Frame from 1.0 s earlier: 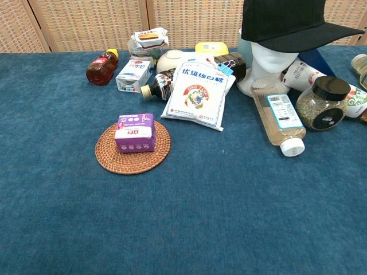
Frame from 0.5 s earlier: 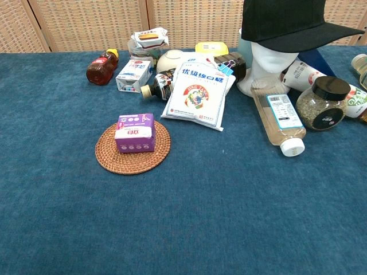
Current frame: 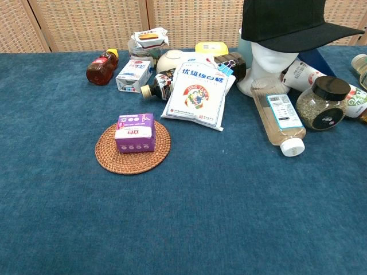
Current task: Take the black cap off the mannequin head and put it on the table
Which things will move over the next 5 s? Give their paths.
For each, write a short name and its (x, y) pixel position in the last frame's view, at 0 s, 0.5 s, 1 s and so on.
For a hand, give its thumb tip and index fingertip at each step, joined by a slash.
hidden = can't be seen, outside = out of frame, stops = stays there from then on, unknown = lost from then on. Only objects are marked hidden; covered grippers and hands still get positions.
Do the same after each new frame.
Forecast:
black baseball cap: (292, 21) (292, 21) (292, 21) (292, 21) (292, 19) (288, 8) (286, 0) hidden hidden (190, 0) (191, 13)
five-fingered robot hand: outside outside (350, 69)/(335, 7) (339, 60)/(330, 10) (317, 46)/(312, 18) (307, 28)/(304, 9) outside outside outside outside (200, 11)/(188, 5)

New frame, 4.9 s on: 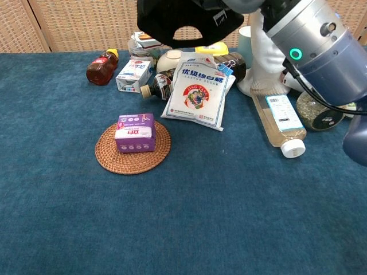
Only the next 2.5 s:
black baseball cap: (189, 9) (199, 30) (219, 60) (226, 109) (231, 138) (231, 138)
five-fingered robot hand: (198, 2)/(186, 0) (208, 45)/(193, 24) (259, 106)/(216, 29) (317, 110)/(274, 30) (358, 113)/(329, 31) (366, 115)/(358, 30)

